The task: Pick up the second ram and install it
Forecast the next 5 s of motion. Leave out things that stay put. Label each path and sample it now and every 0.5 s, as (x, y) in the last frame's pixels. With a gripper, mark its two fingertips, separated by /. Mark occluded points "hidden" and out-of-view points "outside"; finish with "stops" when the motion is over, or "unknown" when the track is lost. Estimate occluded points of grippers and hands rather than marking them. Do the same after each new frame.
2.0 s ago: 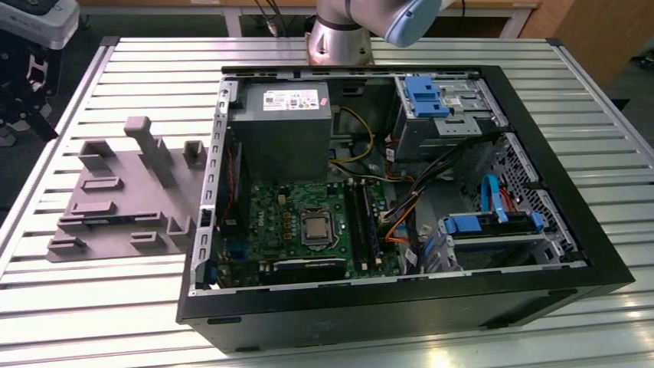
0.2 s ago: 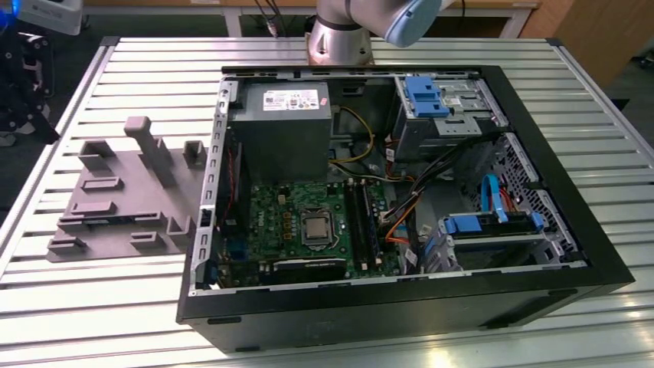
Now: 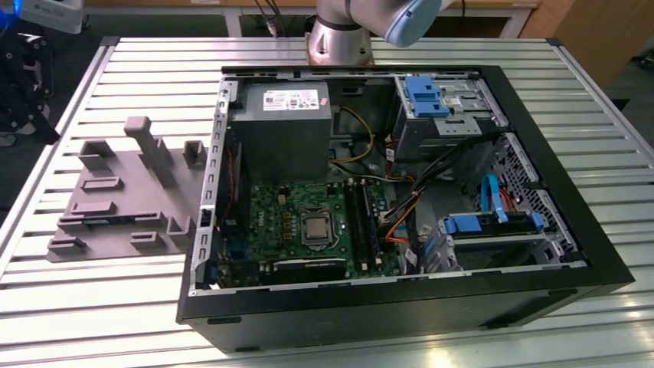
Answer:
gripper: (47, 158)/(47, 158) (49, 157)/(49, 158) (51, 157)/(51, 158) (51, 159)/(50, 160) (55, 153)/(47, 167) (59, 155)/(50, 173) (63, 161)/(54, 179) stops

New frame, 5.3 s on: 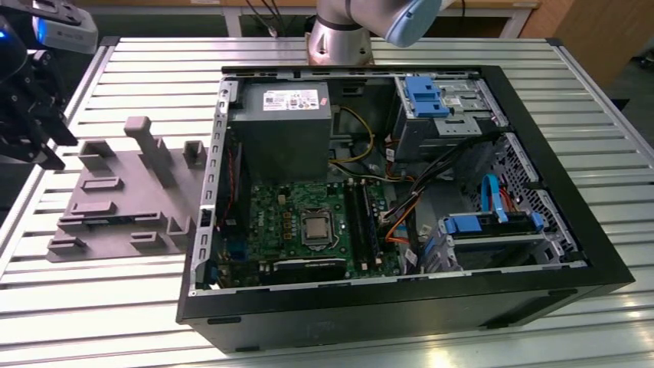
gripper: (67, 161)/(56, 185) (69, 163)/(58, 186) (70, 164)/(59, 188) (72, 165)/(61, 189) (73, 166)/(62, 190) (73, 167)/(62, 190) (74, 168)/(63, 191) (75, 169)/(64, 192) stops

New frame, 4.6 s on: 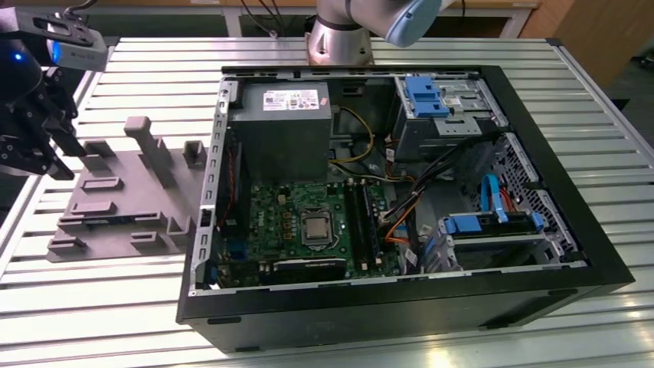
gripper: (77, 171)/(67, 194) (78, 172)/(68, 195) (78, 172)/(68, 195) (79, 173)/(69, 196) (82, 179)/(72, 202) (86, 183)/(76, 206) (88, 188)/(80, 210) (90, 191)/(83, 214) stops

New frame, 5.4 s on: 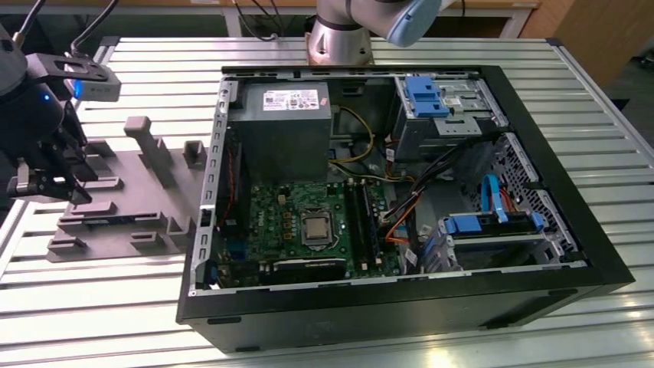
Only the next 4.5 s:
gripper: (90, 195)/(85, 217) (92, 198)/(88, 220) (96, 202)/(91, 223) (99, 205)/(95, 226) (100, 205)/(96, 227) (103, 209)/(99, 230) (104, 213)/(100, 234) (107, 216)/(103, 237) (109, 219)/(106, 240) (111, 225)/(108, 240)

